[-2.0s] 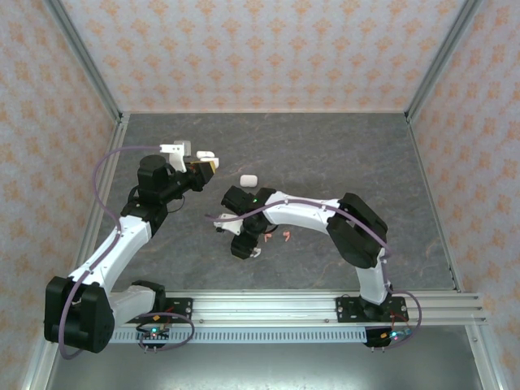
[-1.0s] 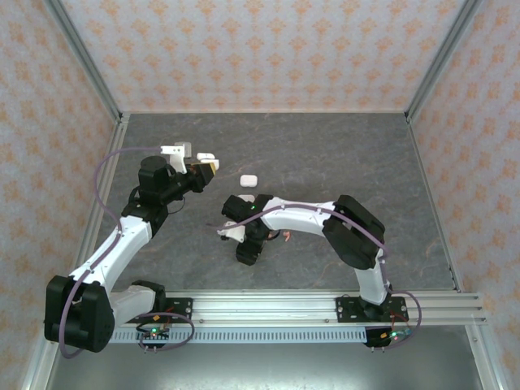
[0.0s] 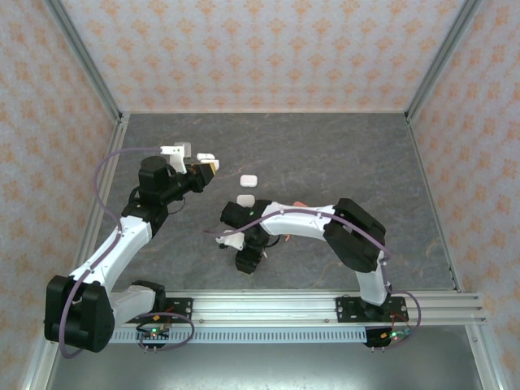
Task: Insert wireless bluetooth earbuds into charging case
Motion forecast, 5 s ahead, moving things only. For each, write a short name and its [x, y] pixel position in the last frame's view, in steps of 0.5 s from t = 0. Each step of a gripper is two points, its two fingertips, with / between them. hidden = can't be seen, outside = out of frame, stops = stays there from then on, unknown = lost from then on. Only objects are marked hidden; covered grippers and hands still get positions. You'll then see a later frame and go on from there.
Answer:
white charging case: [208, 162] [208, 163] [208, 163] [208, 163] [208, 164] [216, 167] [235, 171] [245, 178] [245, 180] stops
white earbud: hidden hidden hidden hidden [248, 236] [251, 211] [257, 172] [249, 172] [241, 174] stops
robot's left gripper: [209, 164]/[213, 164] [209, 165]/[213, 165] [209, 165]/[213, 165] [209, 165]/[213, 165] [209, 164]/[213, 165] [214, 166]/[218, 168] [235, 175]/[238, 177] [246, 182]/[248, 186] [247, 183]/[249, 187] stops
robot's right gripper: [243, 272]/[245, 262] [240, 257]/[242, 246] [240, 258]/[241, 249] [240, 259]/[241, 251] [242, 251]/[243, 247] [249, 203]/[250, 199] [255, 174]/[257, 170] [248, 175]/[250, 171] [243, 179]/[245, 175] [244, 173]/[246, 169] [242, 181]/[243, 177]

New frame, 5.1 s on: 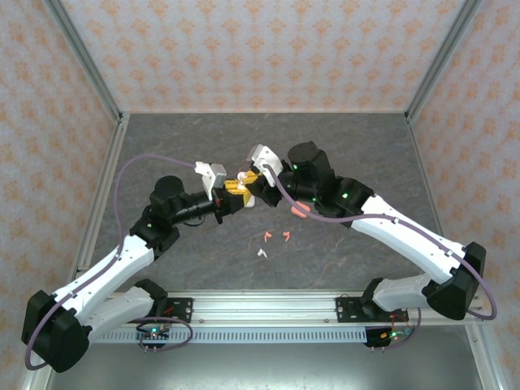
white charging case: [247, 182] [247, 182] [246, 180] [230, 170] [212, 160] [209, 160] [208, 160] stops
white earbud: [242, 177] [243, 179] [241, 180] [226, 172] [208, 162] [205, 162] [205, 163] stops
robot's left gripper: [248, 186]/[251, 190] [248, 187]/[251, 191] [247, 185]/[250, 190] [232, 175]/[236, 179] [210, 163]/[215, 165] [209, 163]/[213, 165] [209, 164]/[213, 166] [208, 165]/[212, 167] stops
robot's right gripper: [242, 183]/[243, 178] [242, 186]/[249, 169] [253, 181]/[265, 156] [263, 206]/[272, 194] [256, 256]/[264, 247] [258, 265]/[267, 258] [254, 266]/[262, 259] [250, 266]/[258, 258] [251, 253]/[259, 245] [251, 256]/[256, 250] [252, 255]/[255, 251]

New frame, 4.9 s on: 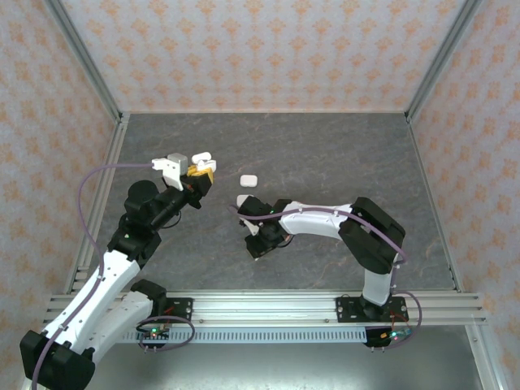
white charging case: [205, 163] [209, 165] [224, 169] [240, 175] [250, 178] [250, 179] stops
white earbud: [201, 165] [206, 167] [220, 171] [235, 177] [245, 180] [245, 180] [245, 182] [246, 182] hidden hidden hidden
white earbud: [257, 258] [264, 241] [265, 217] [265, 190] [262, 175] [256, 180] [255, 182] [255, 183] hidden hidden hidden
robot's left gripper: [204, 167]/[209, 168] [208, 168]/[212, 170] [230, 177]/[233, 180] [247, 181]/[249, 185] [251, 182]/[252, 186] [251, 182]/[253, 187] [252, 183]/[253, 188] stops
robot's right gripper: [252, 255]/[256, 251] [255, 240]/[258, 237] [268, 188]/[271, 183] [268, 172]/[271, 166] [260, 172]/[262, 166] [256, 176]/[257, 170] [255, 183]/[256, 175] [253, 187]/[256, 171] [270, 175]/[287, 140] [263, 183]/[272, 160] [259, 195]/[260, 174]

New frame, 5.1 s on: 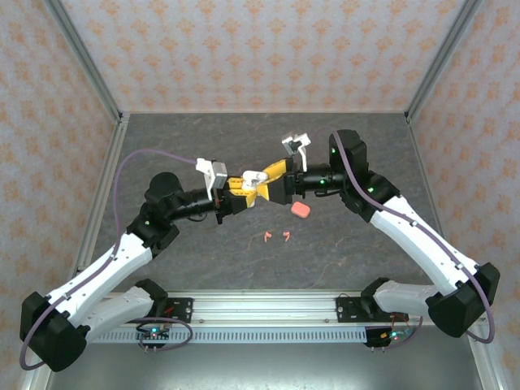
white charging case: [254, 180] [254, 181] [254, 183] [248, 200] [243, 215] [245, 220] stops
robot's left gripper: [254, 186]/[256, 191] [256, 185]/[257, 190] [254, 183]/[257, 187] [248, 203]/[251, 203] [241, 218]/[245, 218] [245, 220]/[249, 220] [235, 218]/[250, 218] [212, 204]/[238, 205] [210, 132]/[240, 139] [225, 141]/[251, 144] [234, 146]/[259, 148]
robot's right gripper: [259, 195]/[260, 175] [265, 202]/[265, 177] [279, 180]/[297, 159] [291, 167]/[319, 156] [288, 165]/[317, 156] [286, 166]/[313, 158] [287, 166]/[315, 157] [290, 171]/[318, 162] [288, 196]/[311, 187] [283, 208]/[303, 197] [282, 212]/[300, 202]

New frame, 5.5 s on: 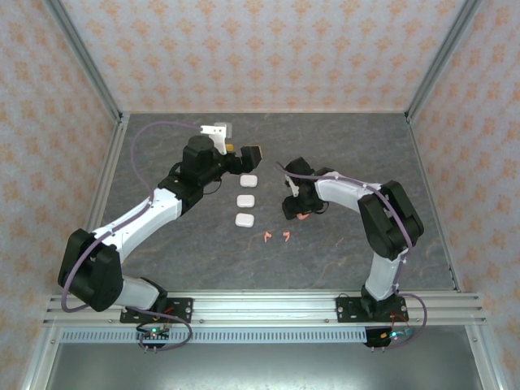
pink charging case: [301, 211] [300, 206] [295, 182] [282, 175] [280, 176] [279, 177] [279, 177] [279, 177] [277, 178] [274, 176] [272, 173]
robot's left gripper: [233, 145]/[259, 147] [233, 147]/[258, 149] [240, 155]/[262, 159] [256, 165]/[272, 168] [269, 173]/[280, 178] [275, 179]/[283, 182] [278, 180]/[283, 182] [279, 181]/[282, 182] [274, 179]/[277, 181] [268, 177]/[270, 180] [267, 173]/[269, 177]
robot's right gripper: [288, 216]/[302, 208] [295, 214]/[302, 209] [291, 184]/[299, 176] [279, 182]/[284, 170] [278, 183]/[283, 172] [276, 184]/[280, 173] [276, 186]/[281, 174] [275, 187]/[279, 175] [276, 190]/[290, 162] [284, 180]/[295, 156] [280, 176]/[291, 156]

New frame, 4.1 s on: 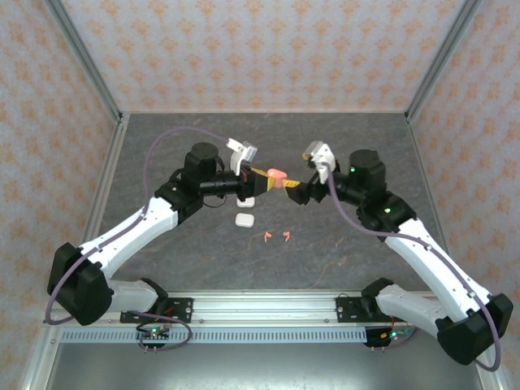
pink charging case: [276, 178] [274, 175] [271, 172] [268, 170] [265, 169] [257, 167] [235, 160] stops
robot's left gripper: [272, 177]/[274, 180] [267, 176]/[269, 179] [267, 173]/[269, 176] [265, 171]/[267, 175] [266, 174]/[269, 177] [253, 172]/[256, 175] [232, 164]/[235, 166] stops
robot's right gripper: [283, 184]/[298, 156] [283, 178]/[293, 156] [280, 175]/[291, 156] [277, 165]/[288, 147] [279, 162]/[292, 146] [294, 189]/[307, 180] [268, 237]/[277, 231] [257, 232]/[265, 226] [259, 236]/[266, 231] [261, 236]/[266, 233] [263, 229]/[266, 227]

